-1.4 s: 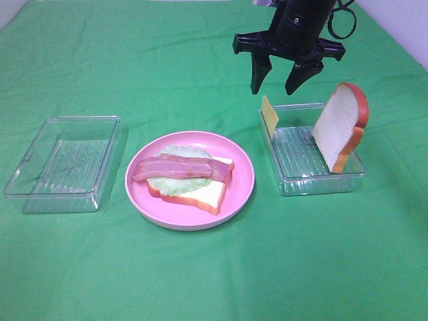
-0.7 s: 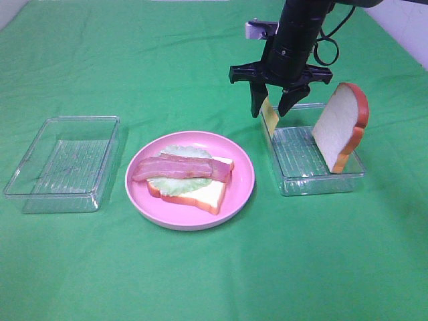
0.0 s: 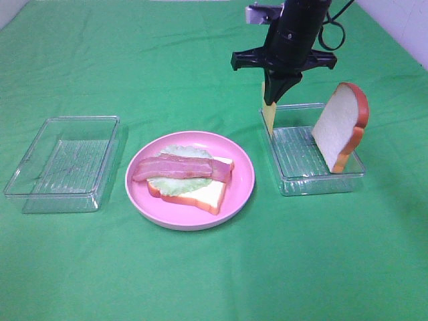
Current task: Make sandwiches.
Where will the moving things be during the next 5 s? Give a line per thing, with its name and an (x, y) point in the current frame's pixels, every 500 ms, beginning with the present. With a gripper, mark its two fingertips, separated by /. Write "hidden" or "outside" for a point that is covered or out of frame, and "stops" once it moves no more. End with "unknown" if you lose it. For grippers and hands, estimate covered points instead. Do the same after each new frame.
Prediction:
yellow cheese slice: (269, 109) (228, 124) (186, 140) (157, 155) (175, 169) (190, 170) stops
black robot gripper: (268, 105)/(273, 104) (227, 118)/(232, 118) (186, 132)/(191, 132) (160, 147)/(165, 147) (190, 161)/(196, 160) (206, 159)/(232, 152) (234, 116)/(277, 102) (304, 77)/(353, 67) (326, 76)/(377, 70) (320, 90)/(369, 86) (328, 100)/(366, 97)

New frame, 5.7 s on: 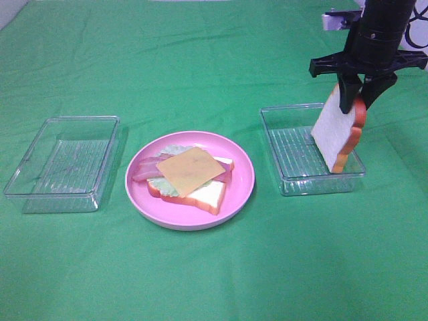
white bread slice: (339, 127) (337, 124) (289, 92) (235, 119) (181, 146) (164, 160) (170, 165) (176, 170) stops
black robot gripper: (345, 113)/(364, 110) (347, 109)/(363, 106) (306, 76)/(323, 75) (254, 105)/(268, 109) (202, 133)/(214, 143) (196, 150)/(214, 161) (221, 160)/(250, 167) (250, 166)/(291, 170) (326, 122)/(373, 114) outside outside

